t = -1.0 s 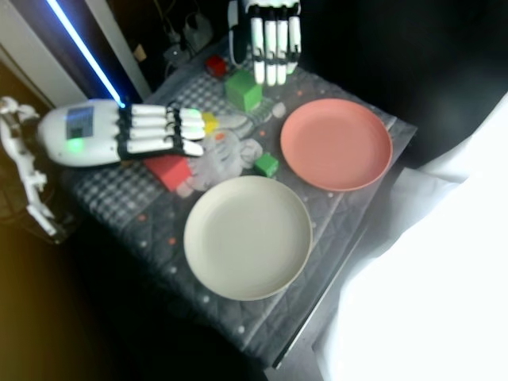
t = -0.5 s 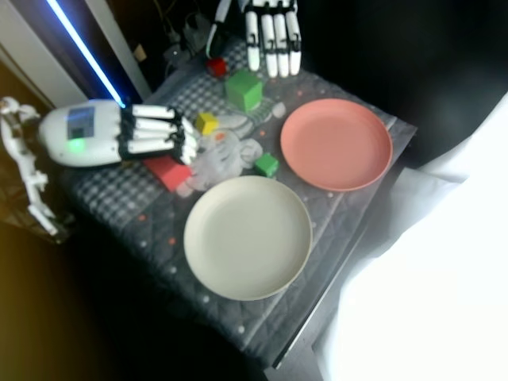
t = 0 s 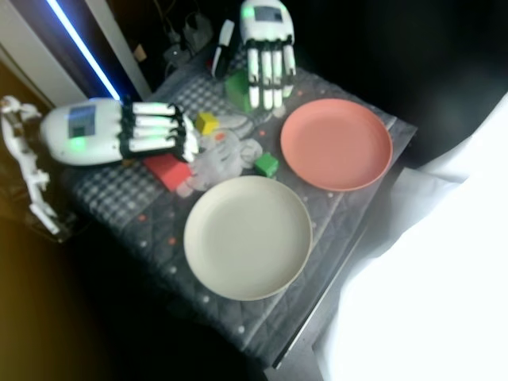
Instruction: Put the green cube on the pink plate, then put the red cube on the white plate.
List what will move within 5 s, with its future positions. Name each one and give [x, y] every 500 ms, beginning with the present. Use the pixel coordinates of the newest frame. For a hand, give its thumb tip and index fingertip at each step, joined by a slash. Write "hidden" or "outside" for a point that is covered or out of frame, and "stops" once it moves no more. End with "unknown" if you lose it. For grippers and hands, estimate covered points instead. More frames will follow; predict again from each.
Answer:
large green cube: [244, 90] [244, 90] [262, 83] [299, 67] [320, 102] [320, 121] [319, 132] stops
left robot hand: [161, 138]/[191, 130] [160, 138]/[189, 133] [161, 138]/[189, 133] [163, 140]/[191, 134] [164, 140]/[192, 134] [164, 140]/[193, 134] [164, 143]/[194, 138] [164, 150]/[197, 145] [165, 157]/[200, 153] [161, 161]/[191, 161] [168, 155]/[199, 155]
right robot hand: [214, 77]/[255, 107] [222, 81]/[258, 113] [248, 71]/[276, 99] [279, 62]/[322, 80] [300, 96]/[344, 118] [298, 106]/[359, 126] [296, 109]/[365, 125] [293, 100]/[360, 111] [290, 92]/[355, 97] [292, 88]/[350, 93] [294, 87]/[350, 93]

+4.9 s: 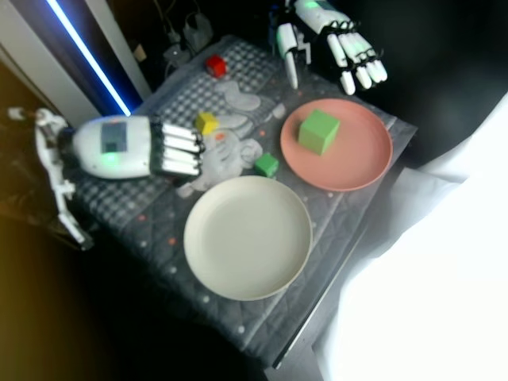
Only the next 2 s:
large red cube: [175, 164] hidden hidden hidden [240, 228]
left robot hand: [164, 156]/[195, 156] [183, 152]/[216, 152] [203, 176]/[235, 176] [222, 201]/[253, 201] [233, 216]/[264, 216]
right robot hand: [294, 87]/[350, 94] [294, 85]/[348, 90] [290, 82]/[345, 86] [285, 79]/[342, 82] [283, 77]/[340, 79]

